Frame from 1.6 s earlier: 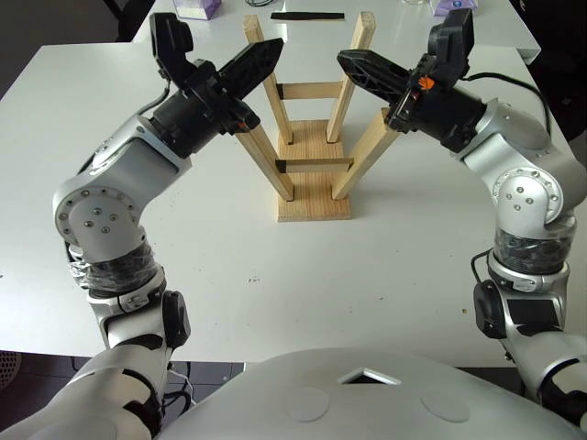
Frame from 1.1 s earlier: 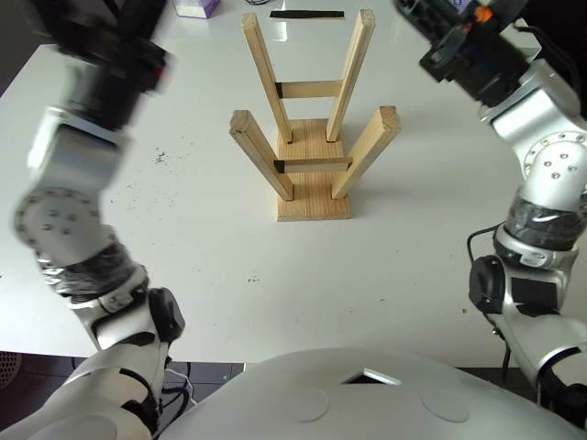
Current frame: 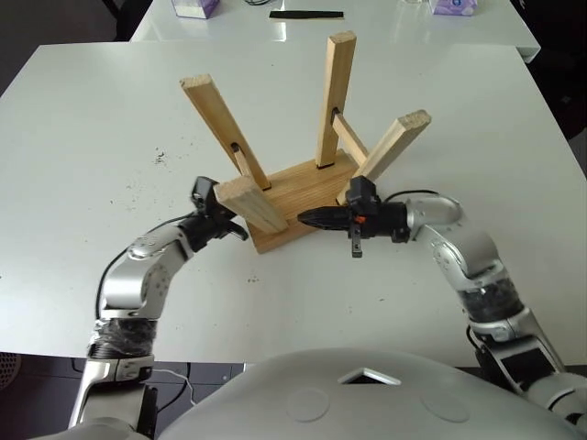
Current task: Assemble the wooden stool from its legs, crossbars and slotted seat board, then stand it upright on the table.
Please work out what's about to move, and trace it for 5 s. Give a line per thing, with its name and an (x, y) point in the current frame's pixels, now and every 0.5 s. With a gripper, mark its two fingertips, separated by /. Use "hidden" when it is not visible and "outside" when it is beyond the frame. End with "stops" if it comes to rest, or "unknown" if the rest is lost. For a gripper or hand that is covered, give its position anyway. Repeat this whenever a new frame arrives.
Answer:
wooden stool: (303, 160) (305, 159) (306, 159) (304, 159) (302, 160) (312, 181) (313, 184) (315, 169) (317, 169) stops
left gripper: (259, 193)/(260, 197) (254, 210)/(255, 214) (249, 227)/(249, 231) (249, 233)/(250, 237) (250, 239)/(251, 244) (244, 253)/(245, 258) (234, 262)/(236, 269) (229, 243)/(231, 250) (231, 228)/(232, 233) (221, 224)/(226, 231) (229, 223)/(238, 244)
right gripper: (298, 215)/(298, 219) (337, 203)/(337, 207) (375, 192)/(375, 195) (373, 192)/(373, 197) (371, 192)/(371, 198) (388, 227)/(388, 234) (403, 240)/(403, 248) (411, 229)/(410, 237) (410, 219)/(408, 225) (409, 218)/(405, 229) (401, 216)/(395, 246)

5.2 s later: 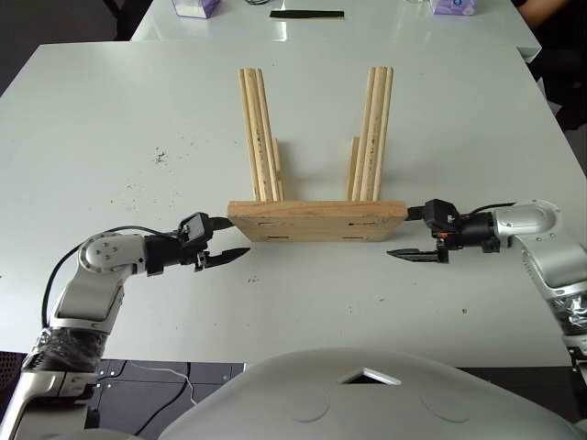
wooden stool: (317, 173) (317, 173) (322, 165) (329, 147) (320, 103) (318, 50) (314, 88) stops
left gripper: (241, 220)/(250, 248) (255, 213)/(264, 242) (258, 210)/(265, 233) (250, 187)/(259, 203) (222, 128)/(223, 123) (215, 71)/(201, 37) (228, 91)/(218, 61) (231, 92)/(223, 62) (230, 97)/(222, 59) (177, 80)/(185, 51) (132, 75)/(158, 61)
right gripper: (394, 213)/(386, 252) (383, 202)/(368, 242) (389, 205)/(375, 232) (402, 193)/(389, 211) (404, 141)/(397, 136) (419, 35)/(435, 0) (400, 87)/(406, 56) (393, 92)/(398, 62) (402, 86)/(411, 45) (422, 74)/(431, 36) (426, 73)/(442, 47)

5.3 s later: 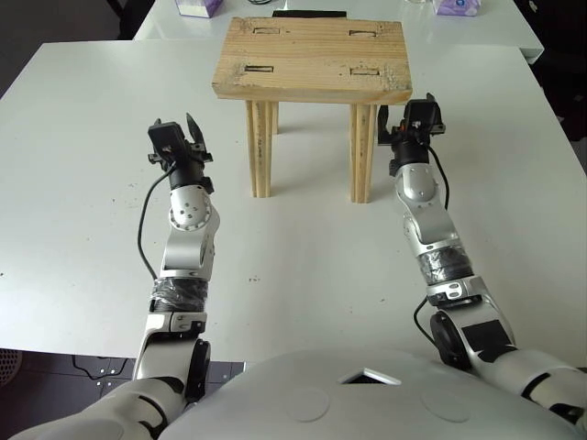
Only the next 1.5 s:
left gripper: (158, 118)/(187, 113) (150, 109)/(188, 101) (147, 116)/(186, 110) (153, 131)/(187, 120)
right gripper: (383, 103)/(429, 93) (380, 92)/(415, 84) (386, 103)/(425, 100) (384, 92)/(427, 90)

